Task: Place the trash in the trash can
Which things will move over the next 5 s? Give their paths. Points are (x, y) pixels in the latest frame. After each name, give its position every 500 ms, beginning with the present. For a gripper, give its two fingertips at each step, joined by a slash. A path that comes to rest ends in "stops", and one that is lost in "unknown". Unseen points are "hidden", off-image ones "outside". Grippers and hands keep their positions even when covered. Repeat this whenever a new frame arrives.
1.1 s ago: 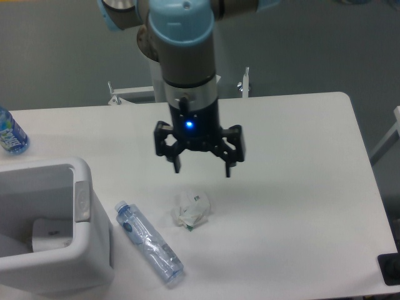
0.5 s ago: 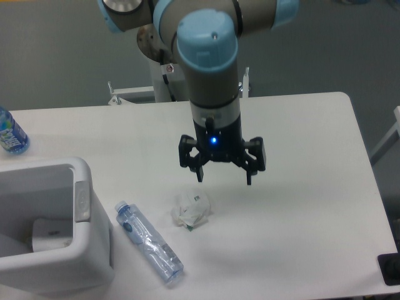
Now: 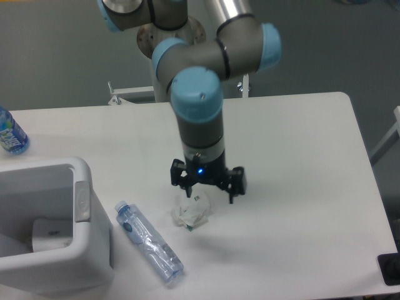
crumpled white wrapper: (191, 211) (191, 211) (191, 211) (192, 217) (198, 214) (184, 238) (79, 221) (64, 233) (66, 238) stops
gripper: (231, 198)/(193, 194) (208, 215)/(179, 200) (208, 211)/(185, 197) (198, 207)/(198, 207) (207, 205)/(207, 205) (201, 223)/(201, 223) (110, 201)/(110, 201) (59, 192)/(1, 180) (80, 197)/(21, 190) (178, 229)/(135, 240) (196, 246)/(163, 261)

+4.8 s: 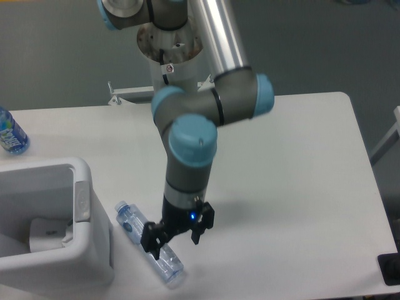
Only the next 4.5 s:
clear plastic bottle: (150, 244) (150, 244) (150, 244) (151, 243) (155, 234) (177, 229) (193, 223) (122, 203) (28, 214) (33, 244)
gripper: (197, 241)/(161, 255) (192, 253)/(159, 268) (187, 258)/(154, 272) (191, 259)/(162, 272) (182, 261)/(164, 269) (191, 258)/(173, 266) (246, 250)/(219, 258) (146, 226)/(108, 227) (22, 247)/outside (25, 249)/outside

